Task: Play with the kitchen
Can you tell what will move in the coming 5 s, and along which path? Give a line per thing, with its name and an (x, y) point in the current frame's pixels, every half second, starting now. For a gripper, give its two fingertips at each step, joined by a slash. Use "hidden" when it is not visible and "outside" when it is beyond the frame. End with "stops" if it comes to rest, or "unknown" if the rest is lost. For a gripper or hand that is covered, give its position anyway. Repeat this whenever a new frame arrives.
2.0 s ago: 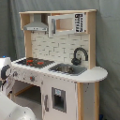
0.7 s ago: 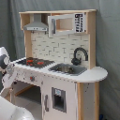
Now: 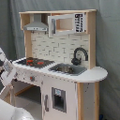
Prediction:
gripper: (17, 81)/(14, 87) (16, 79)/(13, 85) (14, 76)/(12, 82) (12, 71)/(11, 78) (9, 68)/(8, 74) (4, 65)/(5, 71) outside/(1, 67) outside outside outside outside

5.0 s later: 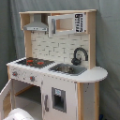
gripper: outside outside/(1, 67) outside/(5, 69) (2, 68)/(10, 70) (9, 70)/(17, 72) (17, 74)/(25, 76) (22, 76)/(30, 79) (25, 77)/(33, 79) (26, 78)/(34, 80) (27, 77)/(35, 80) (27, 77)/(36, 79)

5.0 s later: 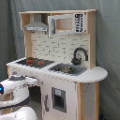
gripper: (27, 77)/(36, 79) (30, 78)/(33, 79) (33, 78)/(33, 78) (33, 78)/(33, 78) (33, 78)/(33, 78) (33, 78)/(33, 78) (32, 78)/(33, 79) (28, 75)/(34, 83) (23, 75)/(30, 83) (19, 76)/(27, 83) (16, 77)/(23, 84)

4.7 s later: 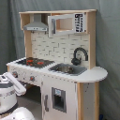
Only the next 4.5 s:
gripper: (18, 77)/(26, 84) (15, 78)/(22, 84) (11, 79)/(19, 85) (7, 81)/(15, 87) (4, 83)/(12, 88) (2, 85)/(10, 90) outside/(7, 92) outside/(5, 94) outside/(3, 98) outside/(3, 94)

